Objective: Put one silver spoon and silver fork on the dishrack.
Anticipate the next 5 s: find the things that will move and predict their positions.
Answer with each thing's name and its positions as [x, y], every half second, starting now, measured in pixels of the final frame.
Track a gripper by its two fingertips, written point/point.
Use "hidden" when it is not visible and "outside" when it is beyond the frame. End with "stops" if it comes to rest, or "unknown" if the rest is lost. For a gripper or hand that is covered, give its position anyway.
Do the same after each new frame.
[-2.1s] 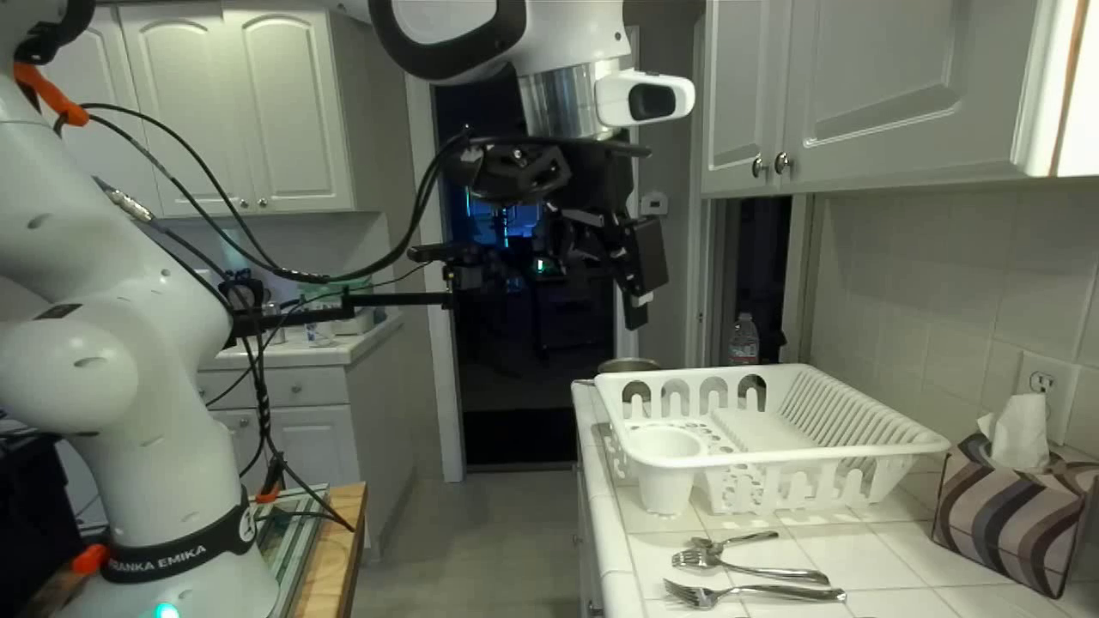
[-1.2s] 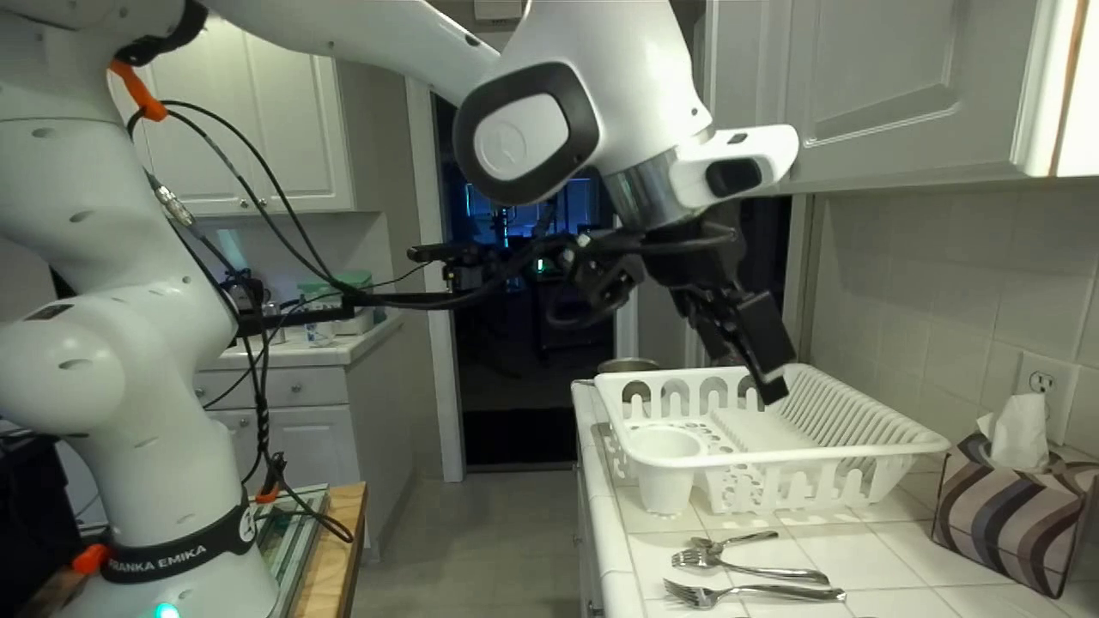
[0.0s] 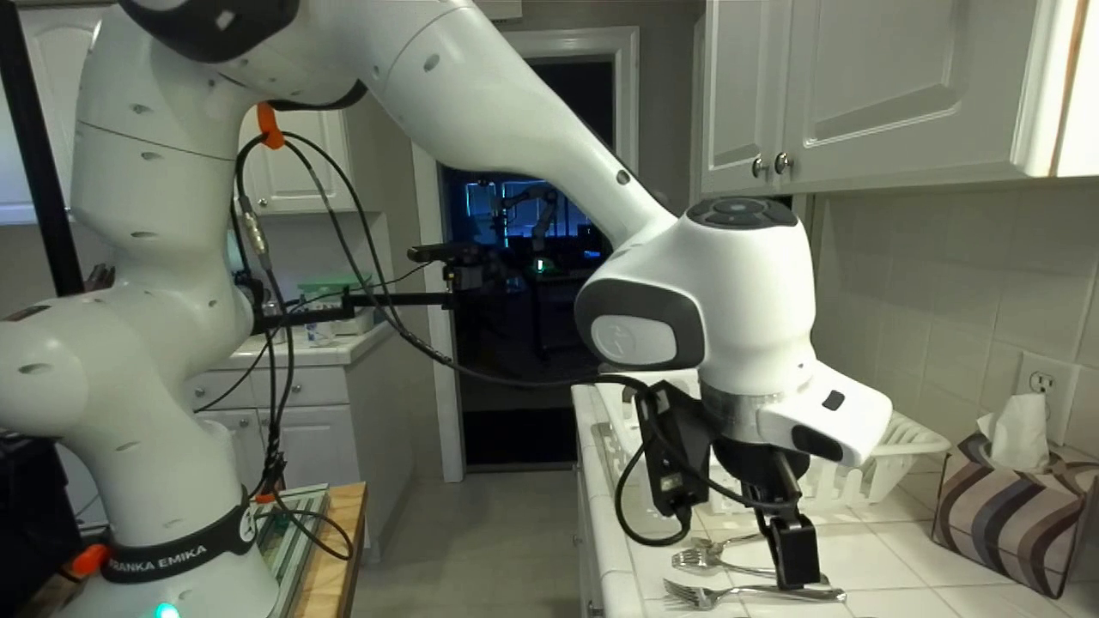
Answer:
gripper: [789, 586]/[756, 510] outside/[754, 546] outside/[761, 573] outside/[774, 586] outside/[775, 609] outside outside outside outside outside/[784, 584] outside/[830, 580]

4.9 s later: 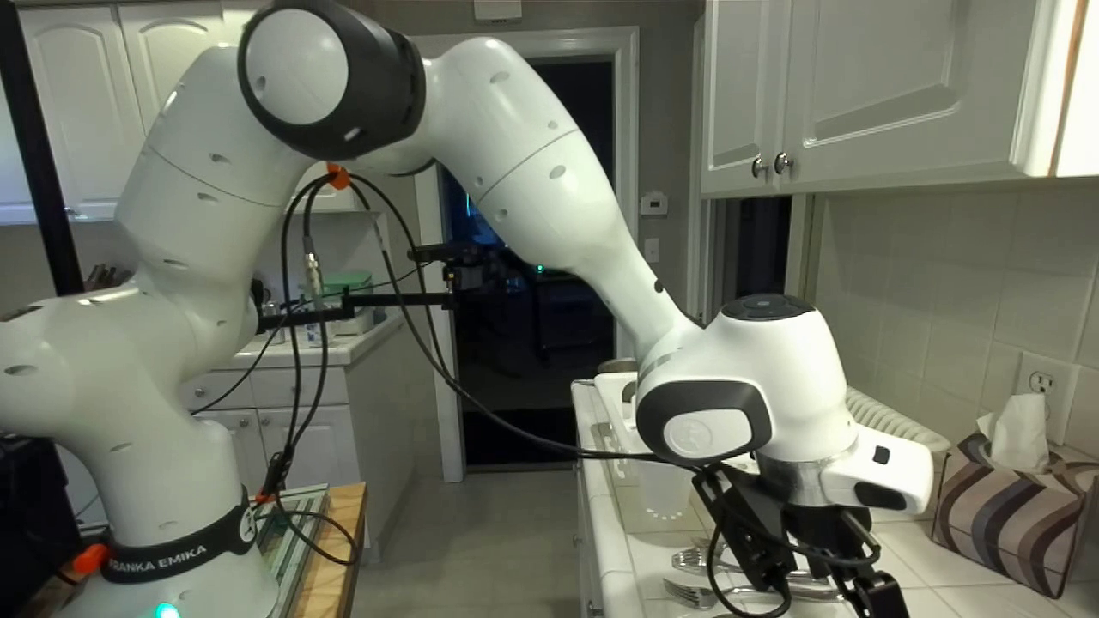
silver spoon: hidden hidden hidden hidden hidden hidden [787, 532] [762, 427] [725, 381] [696, 373] [698, 401]
gripper: outside/[825, 580] outside/[846, 593] outside/[840, 603] outside outside outside/[866, 612] [891, 537]/[879, 525] [847, 407]/[837, 400] [796, 350]/[788, 345] [752, 334]/[744, 330] [756, 363]/[747, 359]

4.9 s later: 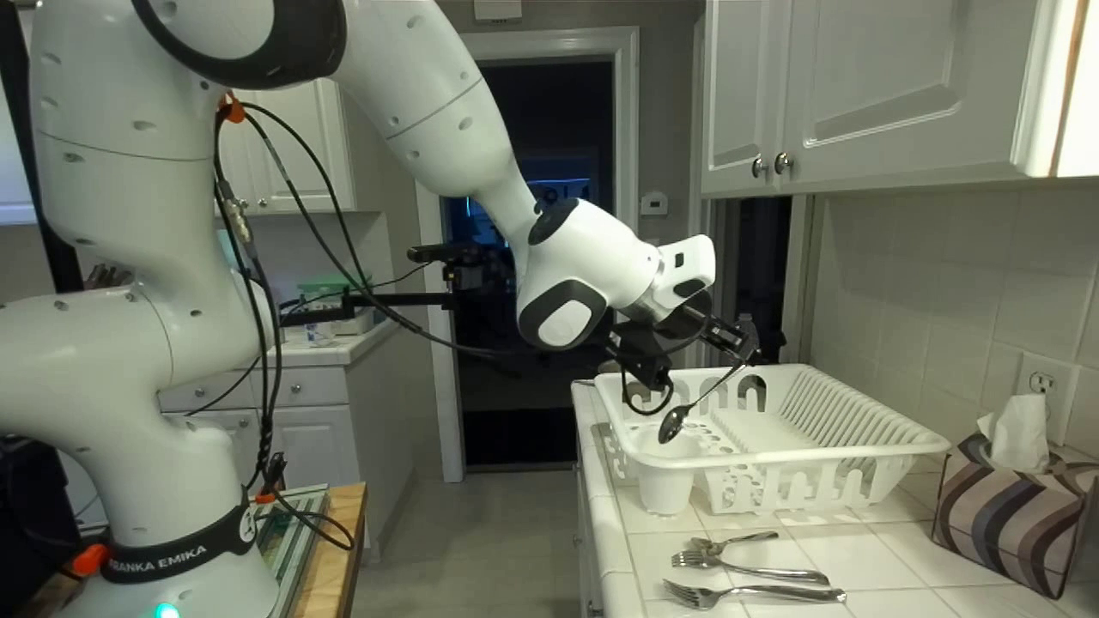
silver spoon: [699, 400] [695, 408] [690, 415] [693, 406] [701, 417] [692, 431] [685, 445] stops
gripper: [755, 359]/[747, 355] [755, 380]/[747, 375] [748, 385]/[741, 380] [750, 370]/[743, 365] [757, 381]/[750, 376] [739, 390]/[731, 385] [724, 403]/[717, 398] [720, 410]/[713, 405] [727, 414]/[710, 403] [741, 415]/[705, 391] [758, 439]/[719, 409]

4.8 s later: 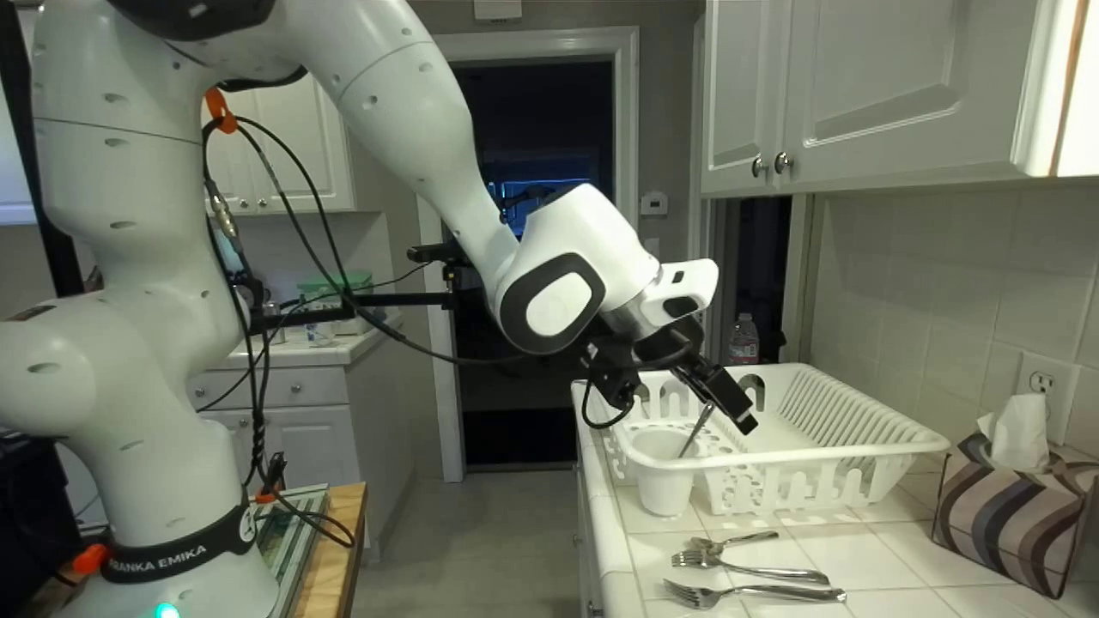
gripper: [749, 427]/[710, 399] [786, 475]/[742, 439] [805, 541]/[757, 496] [811, 575]/[760, 527] [824, 601]/[771, 550] [840, 616]/[785, 564] outside/[797, 577] outside/[813, 589] outside/[801, 576] outside/[819, 595] outside/[817, 598]

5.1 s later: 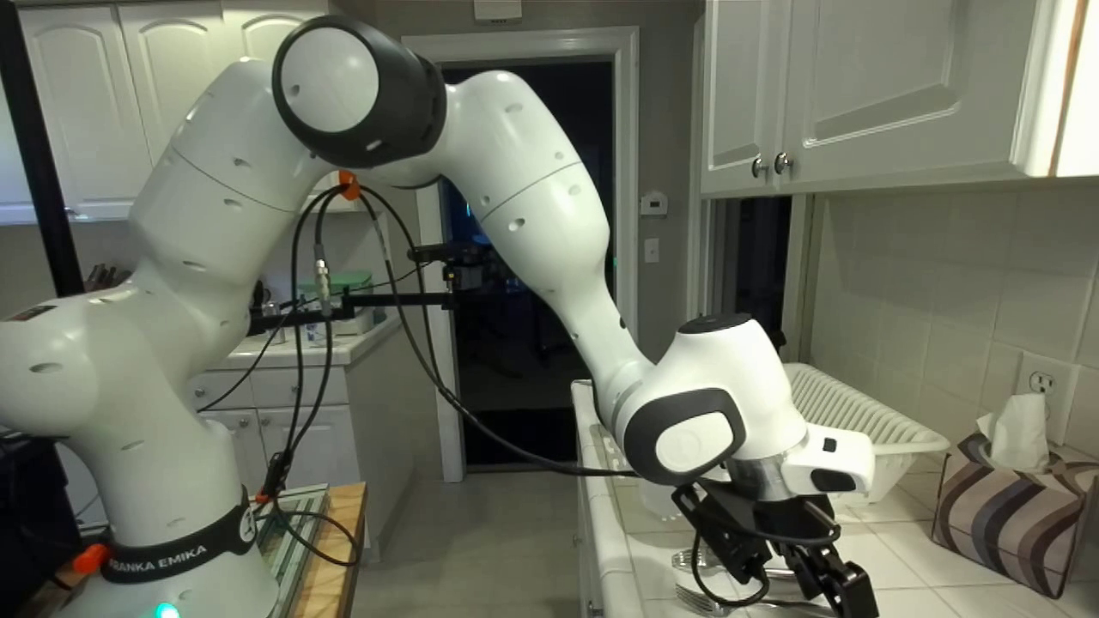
large silver fork: [757, 604] [766, 608] [774, 611] [787, 614] [788, 613] stops
gripper: outside/[816, 597] outside/[829, 603] [858, 613]/[853, 608] outside/[855, 615] outside/[837, 594] outside/[824, 582] outside/[841, 606] [880, 600]/[820, 549] [857, 587]/[797, 540] [853, 593]/[791, 546] [852, 599]/[790, 551]

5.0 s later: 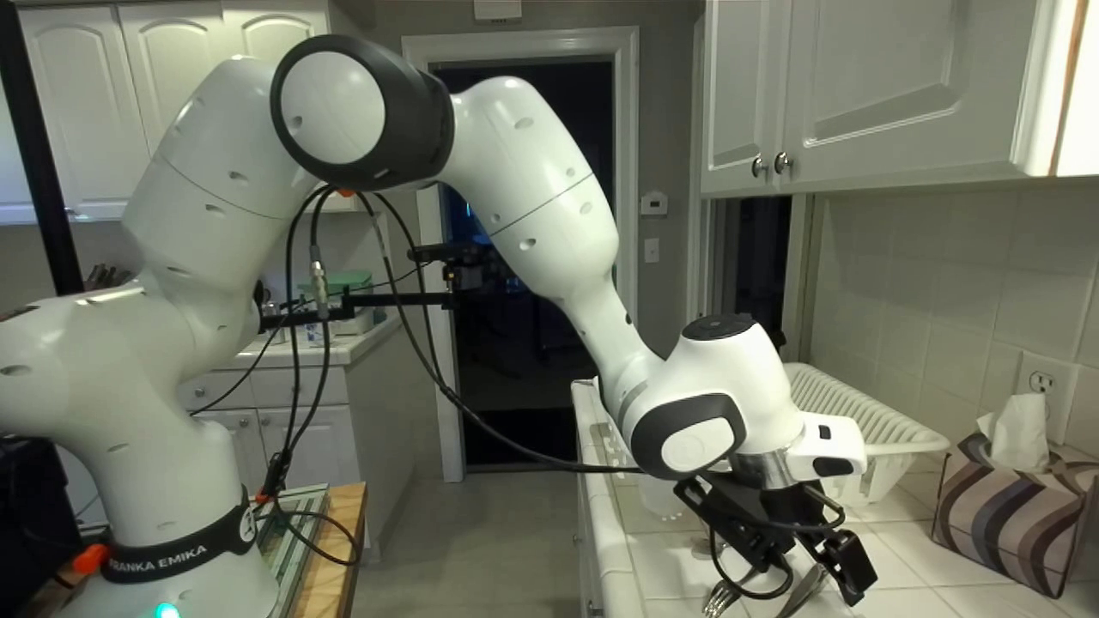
large silver fork: [792, 606] [790, 606] [777, 602] [757, 596] [765, 592] [773, 541] [743, 475] [712, 409] [693, 374] [691, 387] [689, 400]
gripper: [852, 599]/[790, 551] [853, 600]/[795, 555] [834, 587]/[808, 567] [825, 578]/[821, 575] [841, 593]/[837, 589] [864, 524]/[860, 521] [807, 399]/[804, 397] [765, 328]/[762, 326] [745, 344]/[742, 343] [730, 362]/[727, 360] [733, 359]/[730, 358]

